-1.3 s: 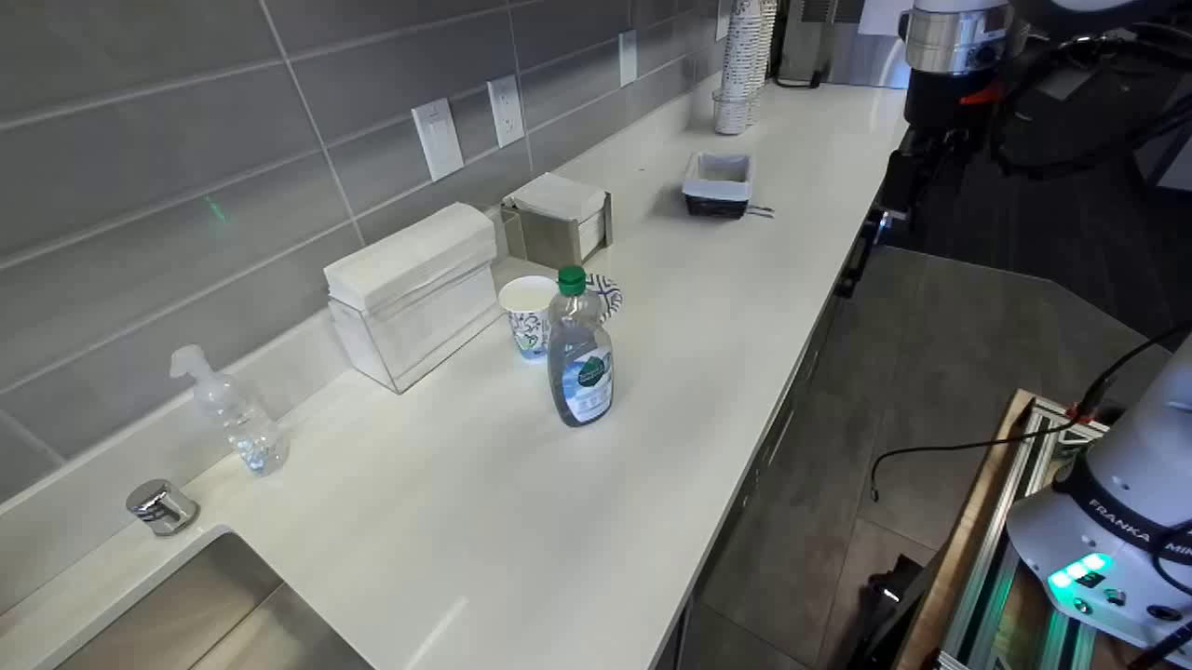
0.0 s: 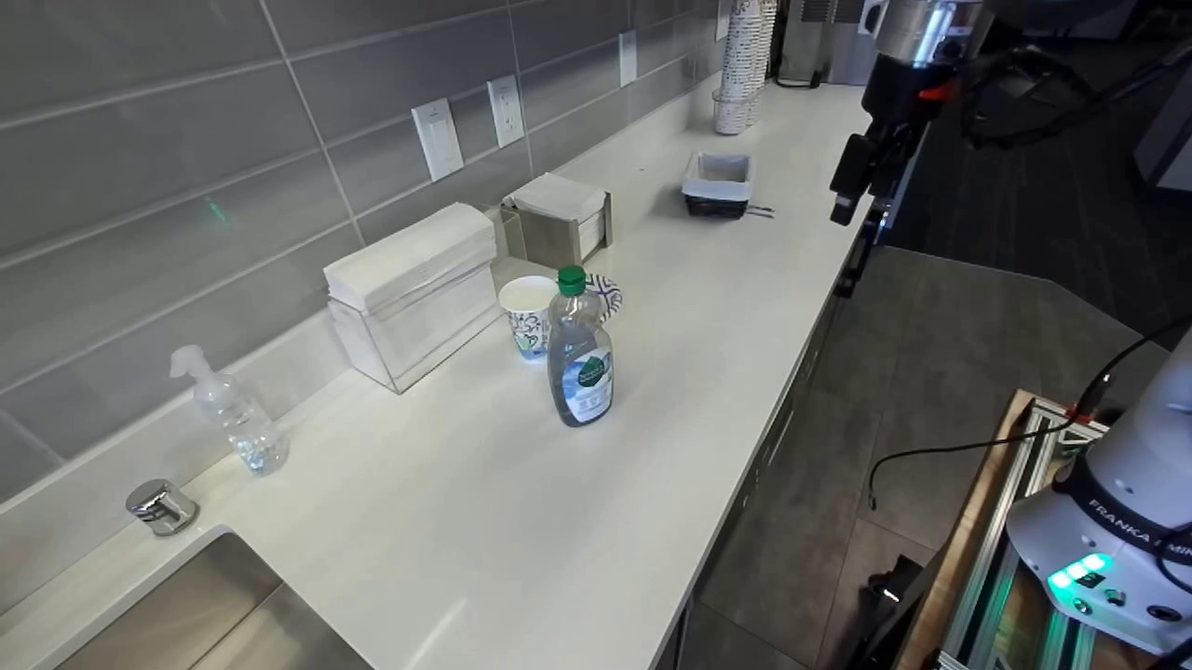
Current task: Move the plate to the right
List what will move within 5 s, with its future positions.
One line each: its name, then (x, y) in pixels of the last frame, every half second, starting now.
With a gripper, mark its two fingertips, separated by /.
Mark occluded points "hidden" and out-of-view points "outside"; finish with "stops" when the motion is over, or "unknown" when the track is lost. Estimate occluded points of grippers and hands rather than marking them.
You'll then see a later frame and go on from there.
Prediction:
gripper: (874, 196)/(840, 222) (775, 216)/(751, 223) (706, 234)/(690, 226) (677, 232)/(658, 225) (671, 231)/(651, 224) (650, 249)/(631, 246) (629, 268)/(612, 268) (615, 278)/(599, 279) (607, 291)/(595, 291) (607, 294)/(597, 294) (606, 295)/(604, 295)

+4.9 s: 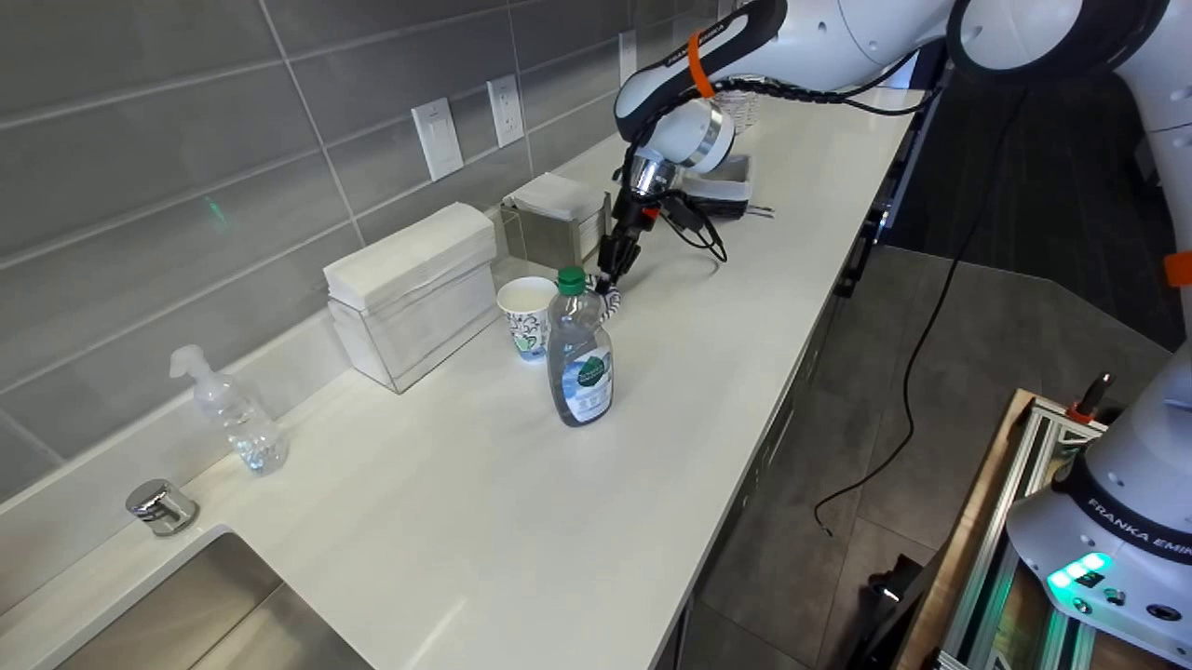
blue patterned paper plate: (577, 301) (582, 299) (592, 284) (623, 262) (664, 246) (709, 234) (733, 226) (733, 228) (728, 236) stops
gripper: (607, 295)/(602, 295) (606, 294)/(605, 294) (613, 279)/(611, 279) (649, 253)/(648, 253) (695, 249)/(693, 248) (745, 235)/(743, 235) (771, 230)/(769, 229) (765, 236)/(763, 234) (770, 227)/(751, 218) (783, 189)/(744, 180) (800, 144)/(759, 153)

